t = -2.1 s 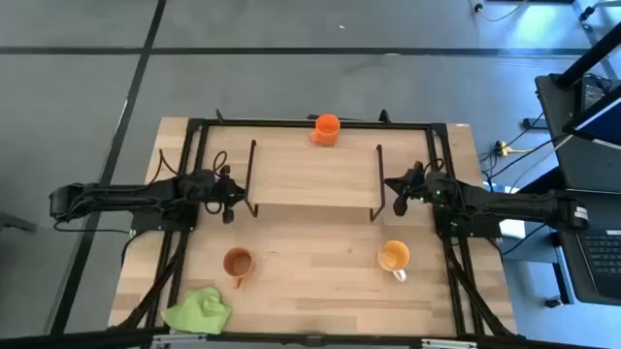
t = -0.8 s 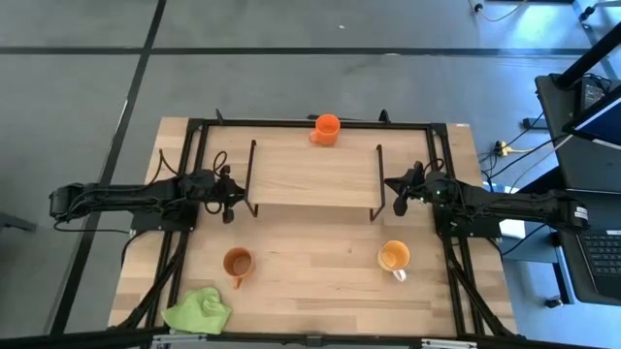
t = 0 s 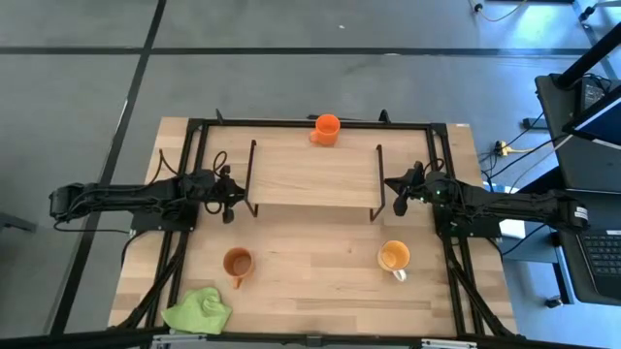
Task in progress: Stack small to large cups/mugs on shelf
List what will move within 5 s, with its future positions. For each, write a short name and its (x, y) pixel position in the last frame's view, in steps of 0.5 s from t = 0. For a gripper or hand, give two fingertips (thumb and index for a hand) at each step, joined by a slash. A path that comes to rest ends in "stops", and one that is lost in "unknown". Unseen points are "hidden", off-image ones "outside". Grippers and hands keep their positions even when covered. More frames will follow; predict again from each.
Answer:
robot's left gripper: (253, 195)/(253, 196) (253, 195)/(253, 196) (258, 186)/(258, 188) (255, 190)/(256, 191) (246, 180)/(246, 182) (239, 160)/(240, 162) (238, 143)/(238, 144) (233, 135)/(233, 137) (242, 154)/(242, 155) (261, 176)/(261, 178) (286, 126)/(287, 128)

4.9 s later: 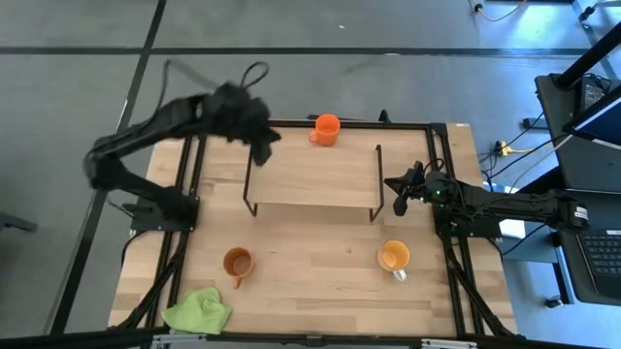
bright orange mug: (326, 130) (326, 130) (326, 130) (326, 130) (325, 130) (324, 130) (321, 132) (320, 133) (307, 116) (294, 106) (289, 126)
human hand: outside outside (282, 328)/(275, 312) (293, 323)/(280, 307) (295, 322)/(279, 305) (295, 322)/(272, 302) (290, 328)/(266, 303) (288, 333)/(266, 305) outside outside outside
robot's left gripper: (280, 135)/(281, 137) (309, 98)/(310, 99) (314, 107)/(315, 108) (323, 106)/(324, 109) (321, 114)/(323, 118) (321, 119)/(322, 123) (322, 120)/(323, 123) (323, 124)/(324, 124) (318, 105)/(318, 105) (289, 92)/(289, 92) (281, 113)/(281, 114)

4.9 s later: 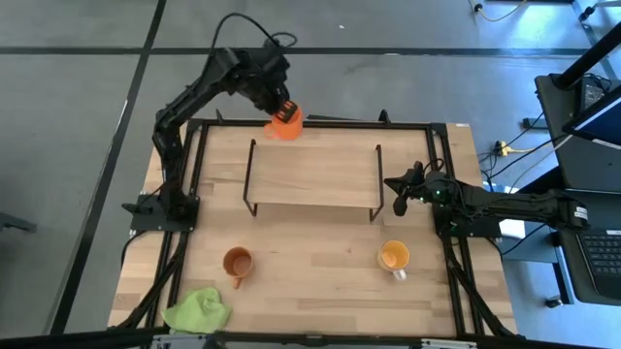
bright orange mug: (285, 122) (296, 142) (285, 169) (281, 186) (277, 179) (275, 177) stops
robot's left gripper: (278, 110)/(279, 110) (288, 131)/(288, 131) (268, 157)/(268, 157) (266, 170)/(266, 170) (261, 165)/(261, 165) (259, 166)/(260, 166) (257, 168)/(263, 167) (265, 160)/(272, 159) (264, 211)/(270, 214) (249, 272)/(255, 276) (253, 269)/(258, 273)

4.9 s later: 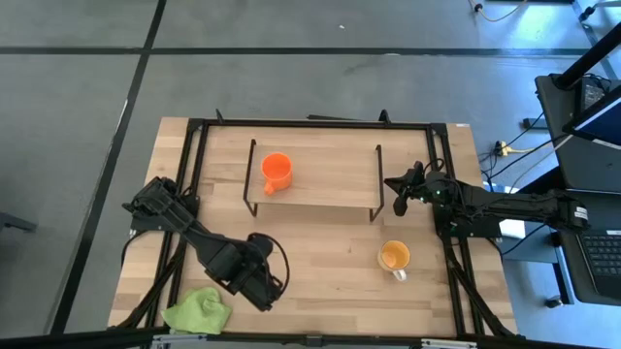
robot's left gripper: (253, 269)/(258, 273) (255, 272)/(260, 276) (255, 271)/(261, 275) (259, 260)/(263, 266) (239, 241)/(242, 247) (246, 204)/(248, 209) (257, 195)/(257, 196) (263, 186)/(263, 186) (265, 188)/(265, 188) (267, 190)/(267, 190) (269, 195)/(269, 196)
robot's right gripper: (384, 181)/(385, 180) (384, 181)/(385, 180) (384, 181)/(385, 180) (386, 165)/(387, 163) (413, 163)/(412, 161) (379, 178)/(377, 176) (344, 186)/(343, 184) (322, 162)/(322, 162) (295, 157)/(295, 157) (301, 153)/(301, 153) (300, 159)/(300, 159)

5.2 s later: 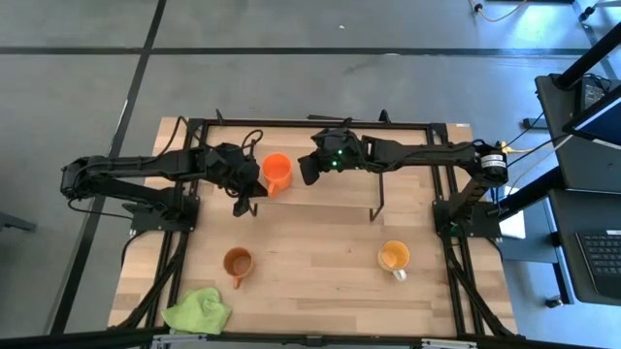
robot's left gripper: (270, 195)/(270, 195) (270, 195)/(270, 195) (270, 196)/(270, 196) (268, 197)/(268, 197) (253, 193)/(253, 194) (218, 213)/(218, 215) (215, 224)/(217, 229) (217, 246)/(220, 250) (223, 257)/(228, 261) (226, 254)/(230, 258) (227, 254)/(232, 258)
robot's right gripper: (299, 161)/(299, 161) (296, 165)/(296, 165) (290, 169)/(290, 169) (289, 170)/(289, 170) (288, 155)/(288, 155) (298, 148)/(298, 146) (332, 158)/(333, 155) (357, 161)/(359, 158) (359, 183)/(360, 180) (359, 191)/(360, 188) (358, 190)/(360, 187)

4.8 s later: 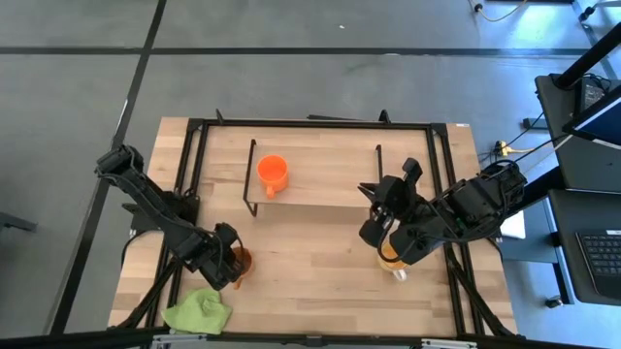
terracotta brown mug: (239, 265) (239, 265) (239, 266) (240, 269) (245, 271) (270, 253) (299, 215) (313, 178) stops
robot's left gripper: (226, 254)/(231, 259) (227, 253)/(231, 257) (232, 256)/(237, 260) (233, 260)/(235, 261) (238, 262)/(239, 263) (256, 241)/(257, 241) (302, 196)/(302, 197) (304, 167)/(304, 168) stops
robot's right gripper: (359, 189)/(360, 186) (358, 196)/(360, 194) (353, 207)/(355, 205) (352, 209)/(353, 207) (354, 209)/(355, 207) (369, 230)/(370, 228) (376, 237)/(378, 236) stops

